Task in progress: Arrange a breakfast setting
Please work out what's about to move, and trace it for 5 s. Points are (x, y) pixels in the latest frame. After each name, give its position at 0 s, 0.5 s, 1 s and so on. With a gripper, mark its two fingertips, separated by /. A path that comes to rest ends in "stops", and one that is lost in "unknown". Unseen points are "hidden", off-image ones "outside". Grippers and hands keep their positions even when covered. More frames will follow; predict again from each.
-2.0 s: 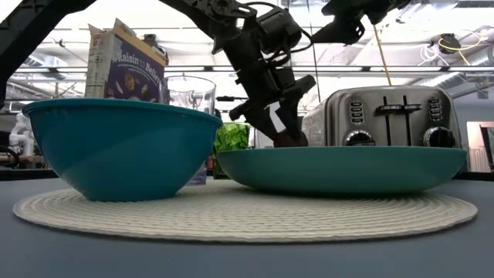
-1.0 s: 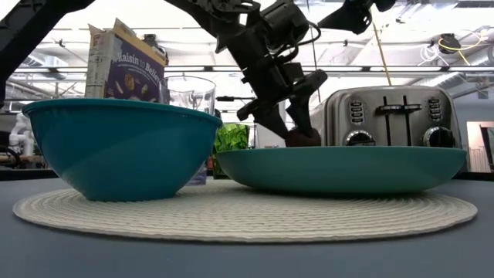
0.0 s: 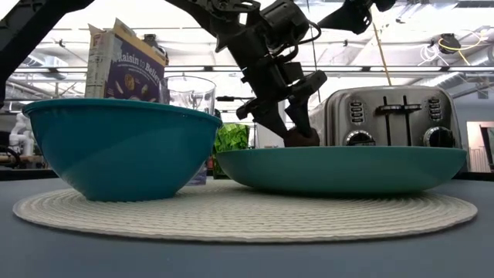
brown pastry: (302, 142) (302, 142) (299, 143) (299, 150) stops
robot's left gripper: (288, 136)/(306, 132) (288, 136)/(306, 132) (288, 137)/(306, 133) (284, 138)/(305, 134) (282, 139)/(309, 133) (281, 127)/(308, 120) (261, 72)/(283, 59) (197, 87)/(220, 81) (213, 130)/(235, 120) (215, 128)/(237, 119) (218, 124)/(240, 114)

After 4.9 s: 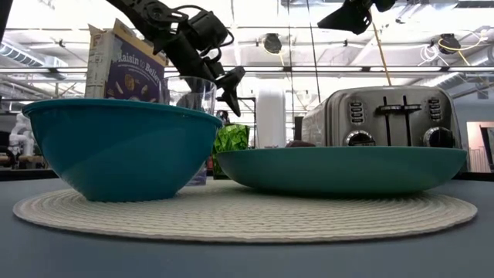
robot's left gripper: (218, 123)/(240, 114) (221, 129)/(237, 122) (226, 126)/(234, 122) (225, 125)/(232, 122) (227, 122)/(234, 120) (229, 122)/(232, 121) (229, 122)/(231, 121) (230, 112)/(232, 111) (230, 114)/(232, 113) (220, 122)/(229, 119) (224, 122)/(236, 118)

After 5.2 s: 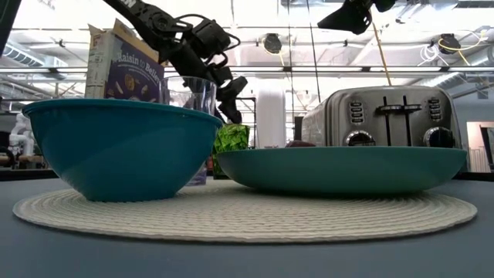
metal spoon with pale handle: (233, 141) (233, 141) (233, 141) (234, 141) (234, 140) (240, 135) (244, 119) (239, 78) (155, 30) (62, 57) (24, 138)
green textured glass: (230, 151) (230, 151) (230, 151) (230, 151) (230, 151) (240, 149) (255, 147) stops
robot's left gripper: (227, 126)/(239, 122) (230, 128)/(241, 124) (234, 128)/(241, 125) (237, 127)/(239, 126) (236, 124)/(239, 123) (237, 110)/(238, 109) (238, 109)/(238, 109) (234, 71)/(234, 71) (169, 17)/(170, 17) (98, 53)/(99, 53) (74, 130)/(74, 130)

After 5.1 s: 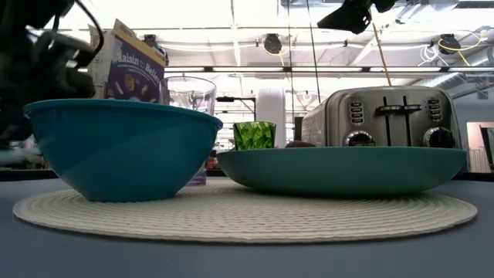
metal spoon with pale handle: (19, 156) (20, 174) (22, 178) (24, 182) (25, 187) stops
robot's left gripper: (67, 146)/(67, 145) (57, 163)/(57, 163) (49, 171)/(52, 169) (46, 173)/(51, 170) (34, 176)/(49, 166) (59, 112)/(65, 103) (118, 47)/(118, 45) (120, 40)/(120, 39) (119, 44)/(118, 43) (124, 68)/(123, 67) (126, 71)/(126, 70)
robot's right gripper: outside/(320, 25) outside/(320, 25) outside/(320, 25) outside/(320, 25) outside/(320, 25) outside/(325, 14) outside outside (379, 17)/(379, 17) (388, 36)/(388, 36) (388, 42)/(388, 42)

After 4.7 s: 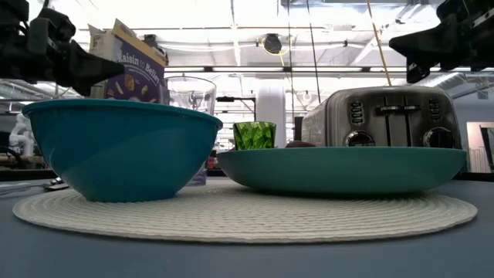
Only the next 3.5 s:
robot's right gripper: (388, 40)/(388, 40) (388, 43)/(388, 44) (385, 60)/(385, 60) (385, 71)/(385, 71) stops

